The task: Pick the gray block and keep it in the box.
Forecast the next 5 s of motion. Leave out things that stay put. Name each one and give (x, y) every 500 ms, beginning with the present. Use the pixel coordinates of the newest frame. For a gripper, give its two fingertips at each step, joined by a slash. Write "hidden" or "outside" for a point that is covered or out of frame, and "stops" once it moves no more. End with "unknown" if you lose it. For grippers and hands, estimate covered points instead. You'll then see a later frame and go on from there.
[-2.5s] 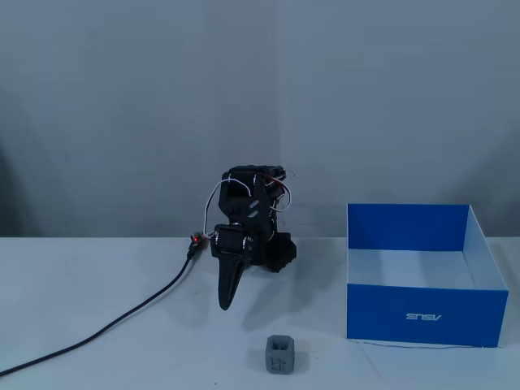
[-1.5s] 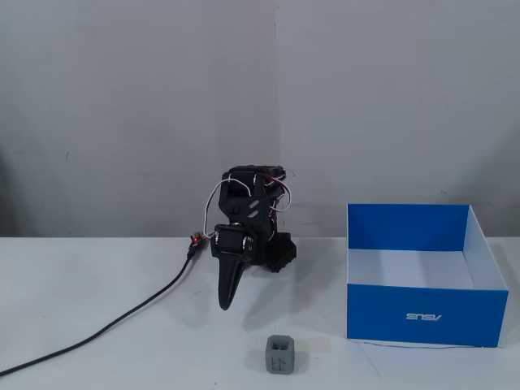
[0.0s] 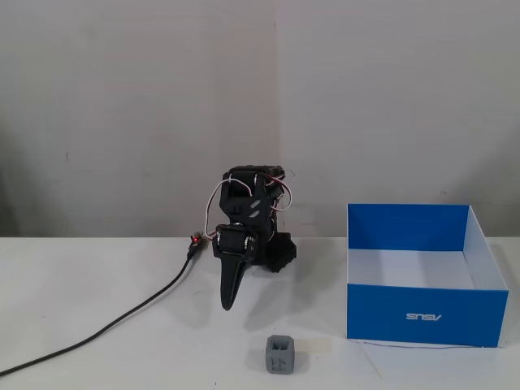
gray block: (280, 354) (280, 354) (280, 354) (280, 354) (280, 354) (280, 354) (280, 354) (280, 354) (280, 355) (279, 353) (282, 335)
gripper: (231, 311)/(231, 311) (230, 301)/(230, 301) (235, 278)/(235, 278) (245, 278)/(245, 278) (260, 292)/(260, 292) (276, 313)/(269, 326) (285, 327)/(277, 346) (286, 341)/(279, 362) (286, 347)/(280, 365) (283, 350)/(278, 362) (281, 337)/(276, 347)

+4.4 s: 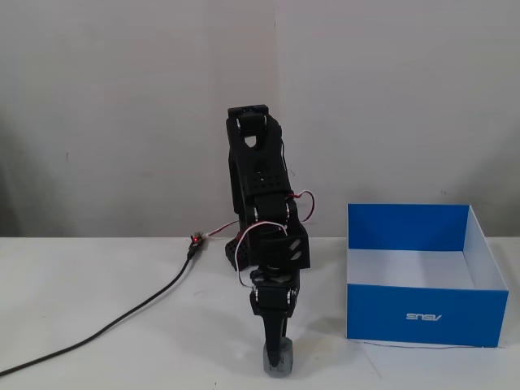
gray block: (278, 357) (281, 339) (301, 306) (347, 257) (384, 228) (398, 222) (407, 222) (395, 277) (392, 290) stops
gripper: (283, 350)/(278, 361) (281, 341)/(276, 352) (302, 308)/(300, 316) (348, 254)/(353, 257) (385, 222)/(397, 221) (389, 224)/(404, 224) (397, 226)/(415, 223) (397, 227)/(418, 224) (381, 241)/(382, 241) (308, 275)/(308, 275) (246, 294)/(246, 294)

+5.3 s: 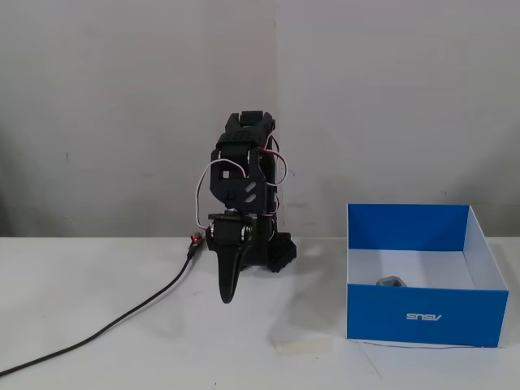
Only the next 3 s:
gripper: (233, 303)/(233, 303) (232, 304)/(232, 304) (229, 300)/(229, 300) (232, 307)/(232, 307) (232, 312)/(232, 312) stops

